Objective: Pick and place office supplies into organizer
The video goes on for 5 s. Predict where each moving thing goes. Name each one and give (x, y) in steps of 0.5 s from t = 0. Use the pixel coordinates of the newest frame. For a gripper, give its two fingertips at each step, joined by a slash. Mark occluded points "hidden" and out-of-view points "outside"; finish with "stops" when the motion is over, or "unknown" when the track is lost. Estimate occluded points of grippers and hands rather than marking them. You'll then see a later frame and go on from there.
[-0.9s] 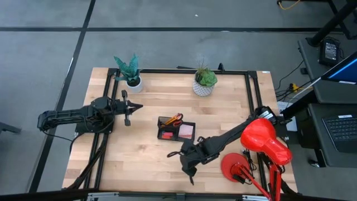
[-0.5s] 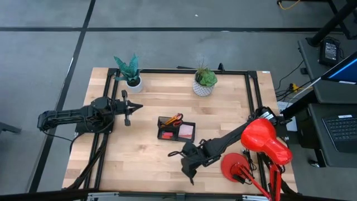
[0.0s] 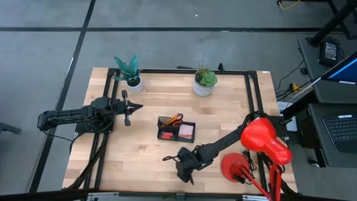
robot's right gripper: (186, 169)/(189, 164) (184, 166)/(187, 163) (189, 163)/(192, 160) (194, 157)/(195, 156) (193, 158)/(193, 157) (184, 157)/(185, 156) (171, 143)/(171, 142) (152, 128)/(152, 127) (150, 115)/(151, 115) (155, 114)/(156, 113) (155, 115)/(157, 112)

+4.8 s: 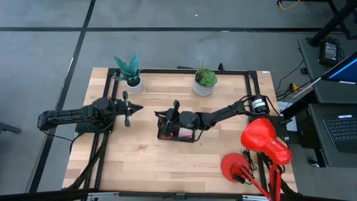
robot's left gripper: (144, 108)/(144, 108) (144, 108)/(144, 108) (143, 107)/(143, 107) (141, 104)/(141, 104) (141, 104)/(141, 105) (141, 101)/(141, 101) stops
robot's right gripper: (156, 114)/(156, 112) (155, 115)/(157, 111) (166, 110)/(166, 110) (185, 106)/(185, 106) (204, 98)/(204, 98) (216, 99)/(216, 99) (222, 108)/(222, 108) (219, 112)/(219, 111) (220, 119)/(220, 118) (227, 127)/(226, 126) (226, 128)/(226, 127)

